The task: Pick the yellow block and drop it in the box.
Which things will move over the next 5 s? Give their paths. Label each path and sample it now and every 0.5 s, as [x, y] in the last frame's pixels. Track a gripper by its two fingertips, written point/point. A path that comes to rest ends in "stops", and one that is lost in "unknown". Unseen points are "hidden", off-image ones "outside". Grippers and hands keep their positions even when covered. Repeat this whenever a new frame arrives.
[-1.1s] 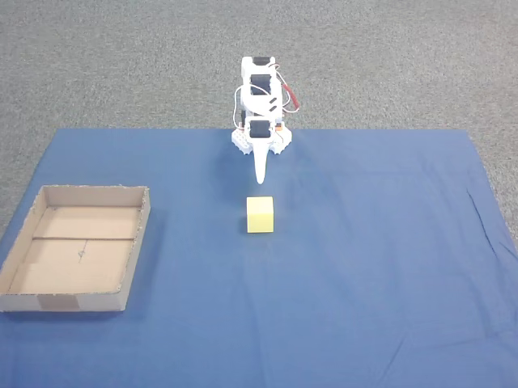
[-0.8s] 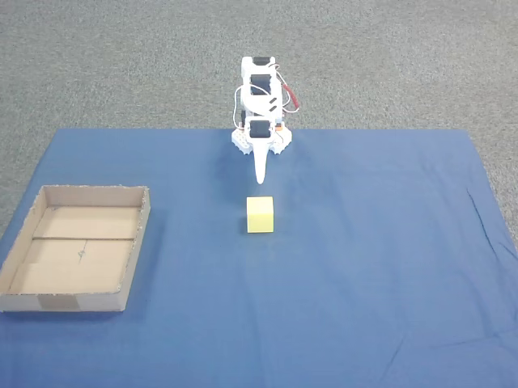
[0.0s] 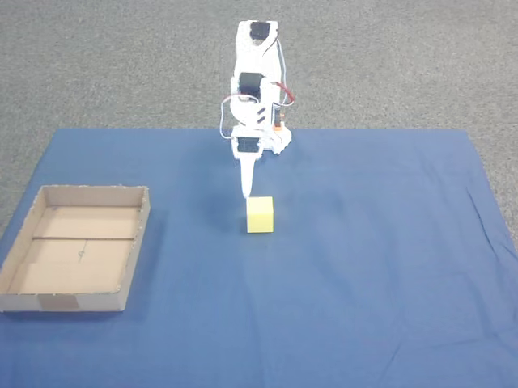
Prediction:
yellow block: [260, 214] [260, 214] [257, 206] [137, 140] [89, 212] [94, 226] stops
white robot gripper: [247, 196]/[247, 194] [261, 217]/[253, 207] [257, 220]/[256, 204] [126, 146]/[143, 138] [76, 217]/[97, 206] [112, 201]/[126, 191] [196, 162]/[198, 159] [261, 183]/[261, 180] stops

